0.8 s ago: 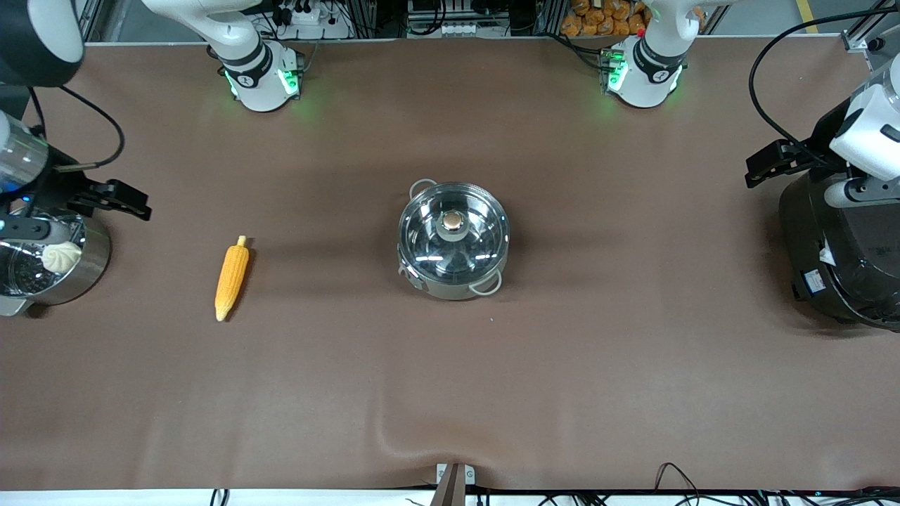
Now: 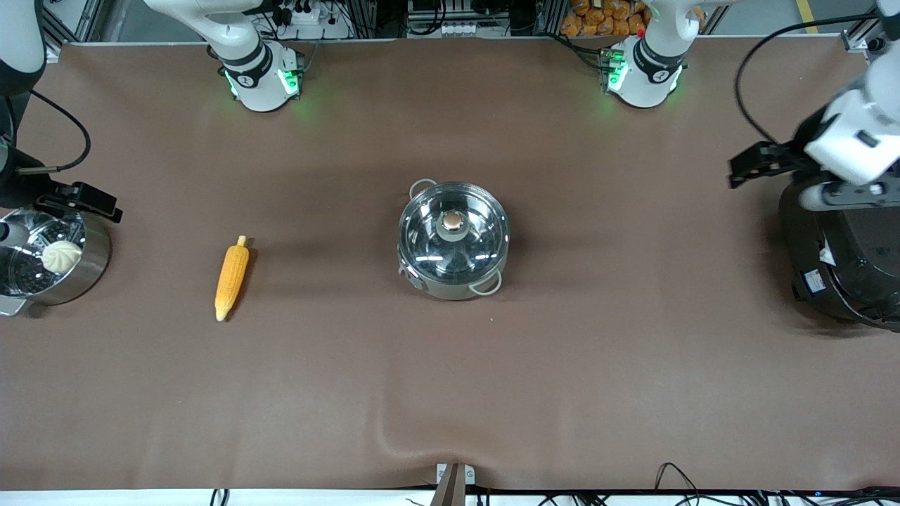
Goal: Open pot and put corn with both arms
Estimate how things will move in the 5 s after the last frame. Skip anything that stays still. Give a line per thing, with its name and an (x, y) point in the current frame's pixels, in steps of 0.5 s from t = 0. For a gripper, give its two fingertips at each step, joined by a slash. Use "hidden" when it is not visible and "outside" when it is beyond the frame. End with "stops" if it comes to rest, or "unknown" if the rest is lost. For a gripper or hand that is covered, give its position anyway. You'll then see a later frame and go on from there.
yellow corn cob: (232, 278) (232, 278) (232, 278) (232, 278) (232, 278) (232, 278) (232, 278) (232, 278) (231, 286) (262, 281) (298, 275)
glass pot lid with knob: (453, 232) (453, 232) (453, 232) (453, 232) (453, 232) (453, 232) (453, 232) (487, 224) (600, 237) (637, 250) (661, 263)
robot's left gripper: (734, 184)/(792, 180) (592, 196)/(642, 181) (486, 217)/(525, 193) (446, 220)/(480, 195) (443, 227)/(473, 205) (443, 231)/(468, 212) (444, 231)/(461, 218) (467, 217)/(486, 203) (598, 236)/(620, 222) (688, 261)/(710, 253) (659, 260)/(678, 253)
robot's right gripper: (66, 213)/(118, 217) (67, 213)/(119, 217) (70, 215)/(122, 219) (122, 261)/(167, 265) (165, 279)/(205, 284) (195, 279)/(231, 283) (211, 274)/(246, 278) (217, 273)/(248, 277) (223, 284)/(240, 284) (235, 286)/(250, 287) (294, 271)/(309, 275)

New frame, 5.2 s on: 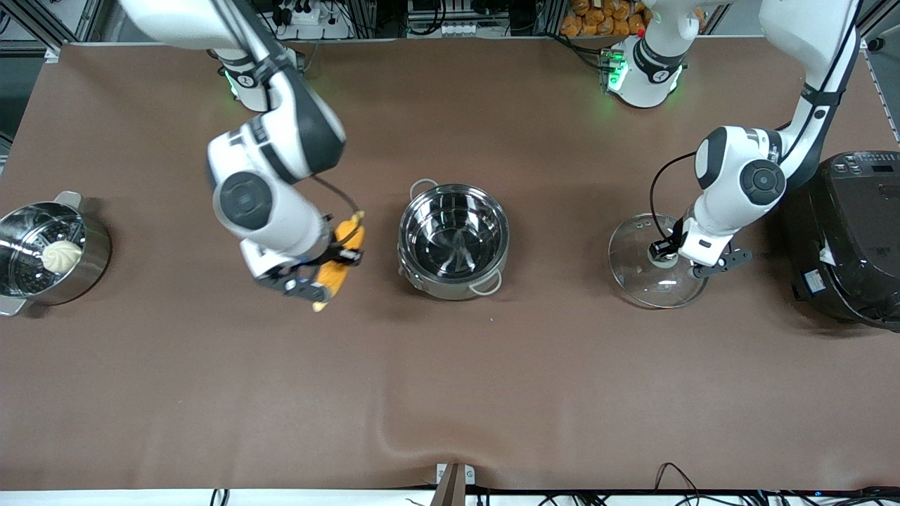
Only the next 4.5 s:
yellow corn cob: (339, 260) (390, 241) (419, 237) (436, 234) (447, 230) stops
robot's left gripper: (657, 258)/(675, 251) (660, 258)/(679, 251) (682, 274)/(717, 260) (725, 248)/(773, 235) (752, 211)/(808, 200) (779, 186)/(838, 172) (778, 186)/(837, 174) stops
robot's right gripper: (331, 257)/(347, 261) (386, 230)/(401, 237) (415, 235)/(428, 242) (431, 228)/(443, 237) (440, 220)/(457, 235) (425, 225)/(452, 254) (311, 223)/(352, 245) (114, 185)/(164, 195) (43, 182)/(99, 186) (27, 185)/(85, 187)

